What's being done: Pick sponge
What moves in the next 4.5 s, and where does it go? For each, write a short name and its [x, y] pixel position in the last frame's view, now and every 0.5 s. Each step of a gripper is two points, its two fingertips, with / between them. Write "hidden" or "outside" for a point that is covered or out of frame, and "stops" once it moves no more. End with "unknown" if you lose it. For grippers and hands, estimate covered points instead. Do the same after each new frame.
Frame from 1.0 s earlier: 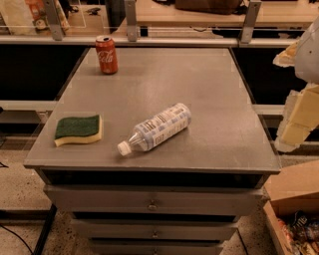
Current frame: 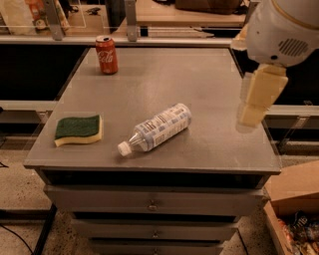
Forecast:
robot gripper: [244, 129]/[233, 46] [189, 122]/[179, 42] [138, 127]/[137, 49] [109, 139]/[109, 65] [90, 145]/[93, 74] [78, 149]/[83, 81] [75, 152]/[82, 87] [75, 150]/[80, 101] [76, 145]/[79, 122] [76, 145]/[79, 122]

